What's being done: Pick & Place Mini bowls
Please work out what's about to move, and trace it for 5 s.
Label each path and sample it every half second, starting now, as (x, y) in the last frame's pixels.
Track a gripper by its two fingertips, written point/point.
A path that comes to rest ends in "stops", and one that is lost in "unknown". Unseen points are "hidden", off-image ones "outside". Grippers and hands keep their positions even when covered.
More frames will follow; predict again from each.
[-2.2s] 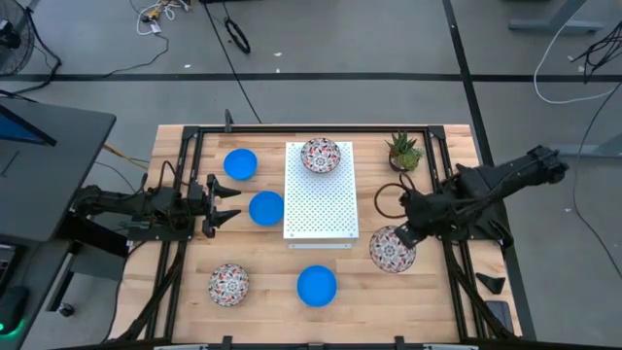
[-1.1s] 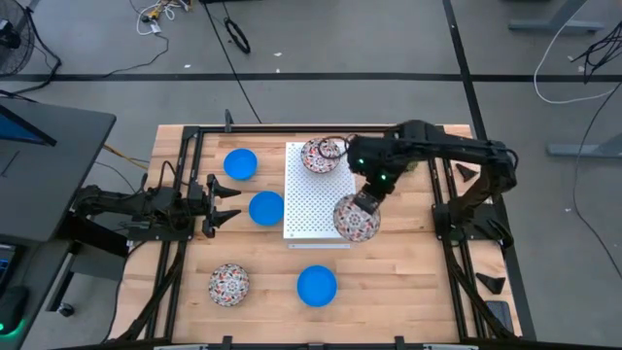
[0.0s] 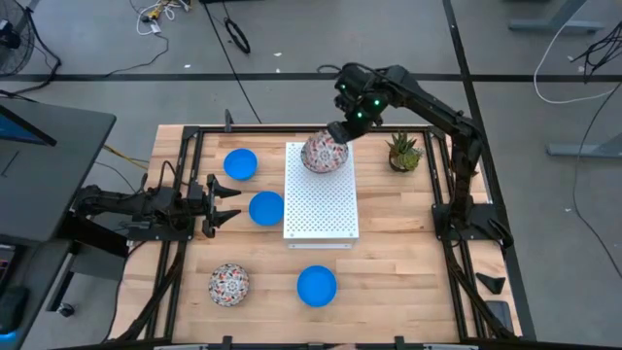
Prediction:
robot's right gripper: (341, 144)/(341, 144) (338, 139)/(338, 139) (337, 144)/(337, 144) (335, 144)/(339, 143) (332, 139)/(337, 138) (342, 143)/(346, 140) (345, 162)/(348, 158) (344, 194)/(346, 188) (352, 230)/(351, 223) (362, 264)/(357, 257) (375, 284)/(368, 278)

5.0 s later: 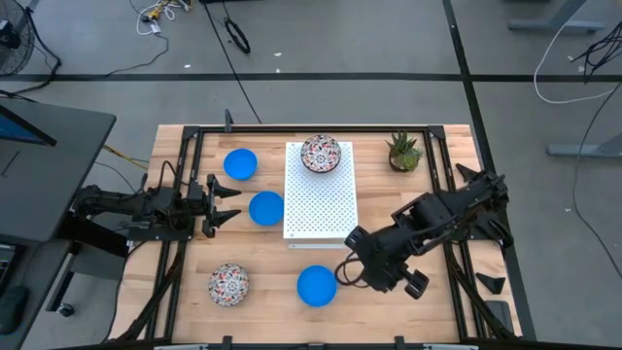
robot's right gripper: (375, 283)/(367, 277) (375, 286)/(368, 280) (359, 294)/(352, 288) (339, 303)/(332, 298) (334, 304)/(327, 299) (335, 307)/(329, 302) (333, 305)/(327, 300) (331, 297)/(326, 293) (331, 297)/(328, 295) (331, 299)/(331, 298) (335, 297)/(335, 297)

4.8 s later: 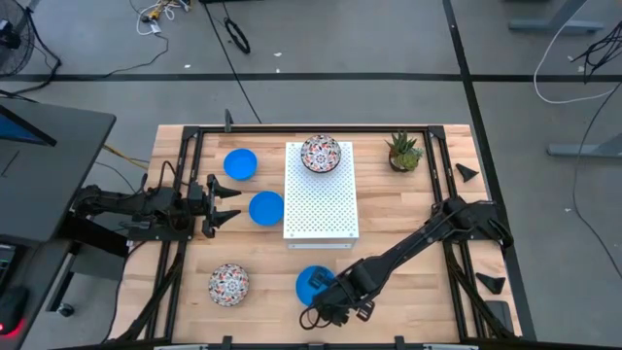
blue mini bowl: (317, 287) (327, 278) (338, 267) (335, 252) (327, 227) (320, 204) stops
robot's right gripper: (332, 299)/(332, 299) (343, 292)/(342, 292) (357, 281)/(356, 281) (352, 270)/(352, 270) (340, 241)/(340, 241) (335, 218)/(335, 218) (335, 215)/(335, 215) (333, 217)/(333, 217) (333, 216)/(332, 216) (336, 218)/(331, 213) (337, 220)/(330, 211)

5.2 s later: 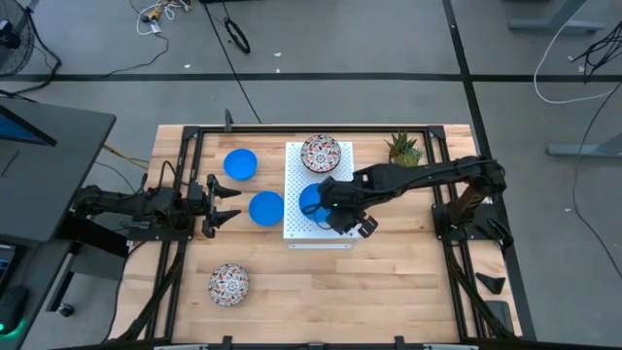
robot's right gripper: (339, 220)/(331, 211) (348, 227)/(341, 216) (354, 236)/(347, 225) (351, 211)/(348, 199) (358, 185)/(359, 173) (373, 182)/(375, 171) (382, 175)/(385, 164) (385, 174)/(388, 164) (388, 172)/(391, 163) stops

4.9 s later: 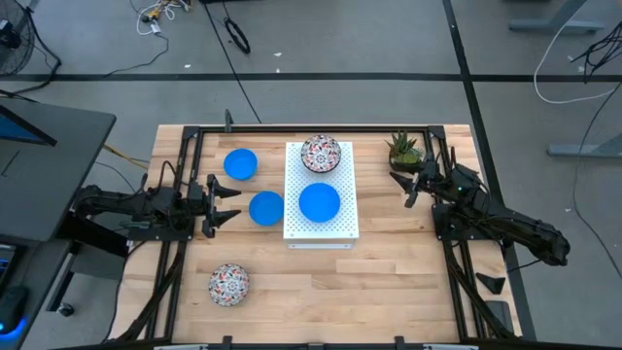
robot's left gripper: (242, 193)/(241, 211) (242, 193)/(241, 211) (242, 196)/(241, 213) (234, 192)/(234, 208) (231, 189)/(233, 205) (221, 207)/(227, 223) (219, 216)/(222, 233) (225, 217)/(222, 236) (222, 225)/(220, 245) (220, 243)/(222, 262) (218, 254)/(224, 272)

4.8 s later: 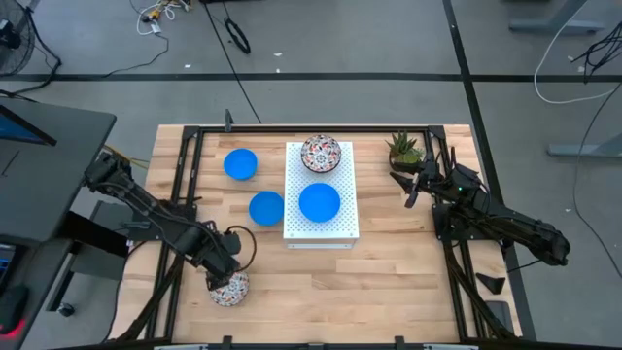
patterned mini bowl: (228, 285) (228, 285) (228, 285) (228, 285) (231, 287) (235, 288) (242, 280) (248, 266) (258, 234) (269, 196) (291, 154)
robot's left gripper: (218, 251)/(223, 270) (218, 254)/(226, 272) (224, 255)/(231, 272) (225, 261)/(232, 277) (226, 266)/(229, 274) (231, 271)/(232, 272) (238, 266)/(238, 266) (248, 253)/(248, 253) (257, 218)/(257, 218) (265, 181)/(265, 181) (286, 141)/(286, 141)

